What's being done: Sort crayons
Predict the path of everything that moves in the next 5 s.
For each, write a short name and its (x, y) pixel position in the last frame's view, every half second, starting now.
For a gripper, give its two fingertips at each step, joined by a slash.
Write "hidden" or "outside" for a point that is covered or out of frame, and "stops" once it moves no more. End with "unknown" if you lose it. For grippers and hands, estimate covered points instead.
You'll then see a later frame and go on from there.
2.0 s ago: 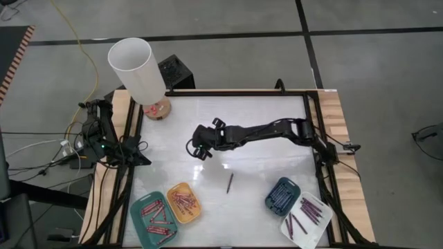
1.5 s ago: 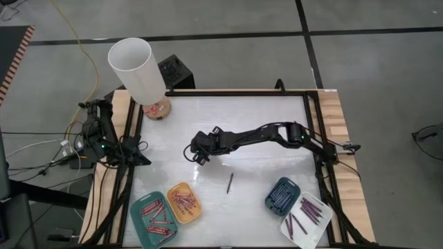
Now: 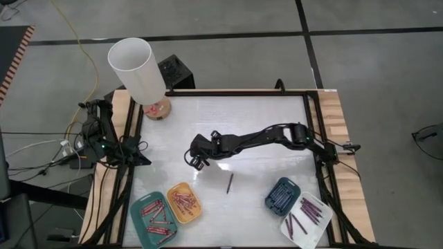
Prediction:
pink crayon: hidden hidden (175, 193) (177, 197) (180, 200) stops
robot's right gripper: (200, 150)/(200, 150) (182, 169)/(182, 169) (175, 192)/(175, 191) (178, 201)/(178, 200) (178, 200)/(178, 200) (178, 200)/(178, 200) (178, 201)/(178, 198) (185, 197)/(186, 192) (231, 178)/(229, 174) (229, 183)/(226, 180) (229, 185)/(223, 177)

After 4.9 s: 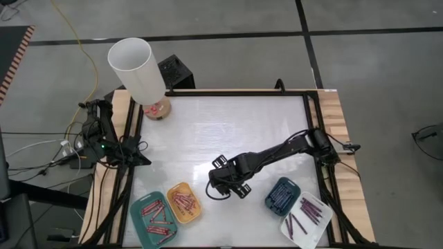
robot's right gripper: (229, 185)/(224, 178) (235, 184)/(229, 177) (231, 183)/(225, 176) (230, 185)/(223, 178) (231, 187)/(225, 181) (230, 185)/(228, 183) (226, 183)/(226, 183) (247, 188)/(247, 188) (279, 204)/(279, 204) (317, 212)/(317, 212) (315, 217)/(317, 214)

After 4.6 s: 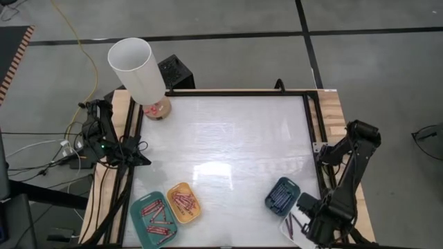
robot's left gripper: (151, 163)/(151, 163) (151, 163)/(151, 163) (151, 163)/(151, 163) (151, 163)/(151, 163) (151, 163)/(151, 163) (151, 163)/(151, 163) (154, 150)/(154, 150) (128, 181)/(128, 181) (111, 199)/(111, 199) (116, 203)/(116, 203) (126, 203)/(126, 203)
robot's right gripper: (317, 215)/(317, 215) (315, 217)/(317, 214) (278, 213)/(279, 209) (248, 214)/(247, 208) (262, 177)/(261, 171) (275, 155)/(275, 150) (280, 151)/(279, 147) (280, 154)/(280, 150) (282, 151)/(282, 147) (282, 154)/(282, 150) (283, 156)/(282, 152)

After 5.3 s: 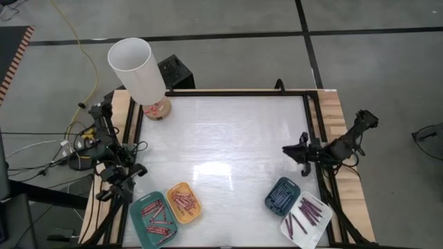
robot's left gripper: (130, 203)/(130, 203) (140, 197)/(140, 197) (156, 183)/(156, 183) (168, 165)/(168, 165) stops
robot's right gripper: (280, 156)/(279, 153) (278, 163)/(278, 159) (278, 167)/(277, 163) (275, 160)/(274, 156) stops

